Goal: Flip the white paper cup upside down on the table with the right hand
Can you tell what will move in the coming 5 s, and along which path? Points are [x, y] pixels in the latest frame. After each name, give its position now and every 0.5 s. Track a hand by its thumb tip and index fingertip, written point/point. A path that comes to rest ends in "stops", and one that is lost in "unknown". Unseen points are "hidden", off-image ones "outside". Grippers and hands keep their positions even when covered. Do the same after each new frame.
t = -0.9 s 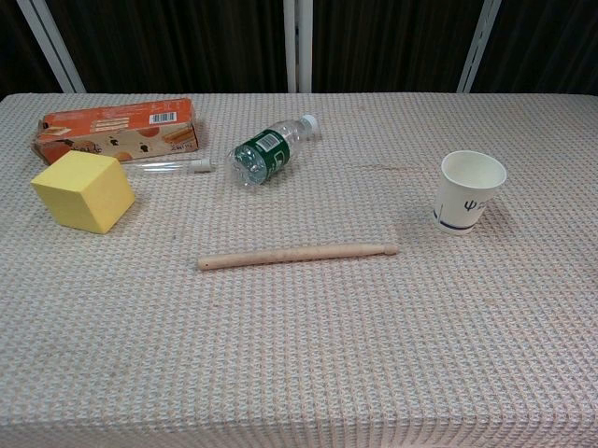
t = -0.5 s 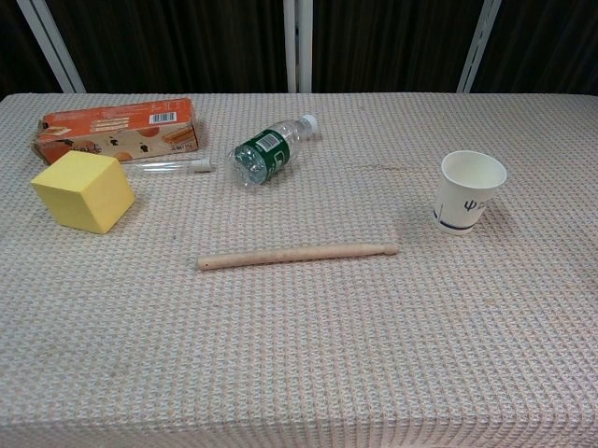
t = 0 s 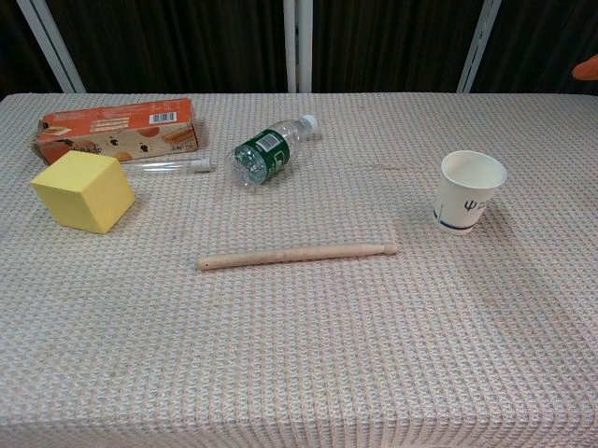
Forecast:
white paper cup: [466, 191] [466, 191] [466, 191] [466, 192] [468, 186] [463, 174] [482, 187] [486, 201] stops
right robot hand: [596, 173]/[573, 73] [515, 199]/[444, 104] [487, 217]/[416, 132] [479, 213]/[431, 160] [475, 203]/[444, 163] [475, 186]/[462, 141] [492, 198]/[483, 160] [502, 202]/[481, 105] [507, 208]/[454, 105] [470, 237]/[401, 153] [468, 245]/[405, 174]

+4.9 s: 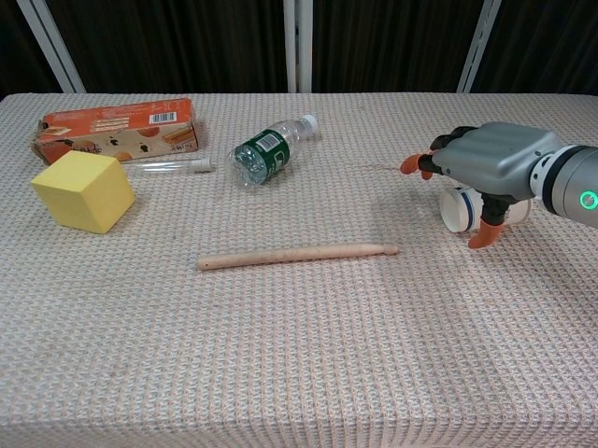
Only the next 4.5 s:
white paper cup: [486, 201] [485, 201] [482, 198] [479, 174] [468, 143] [466, 142] [461, 173] [458, 193] stops
right robot hand: [469, 245]/[402, 170] [463, 241]/[417, 191] [455, 231]/[430, 201] [446, 200]/[436, 176] [440, 142]/[444, 117] [462, 122]/[472, 105] [454, 167]/[450, 131] [474, 188]/[468, 112] [511, 180]/[514, 59] outside

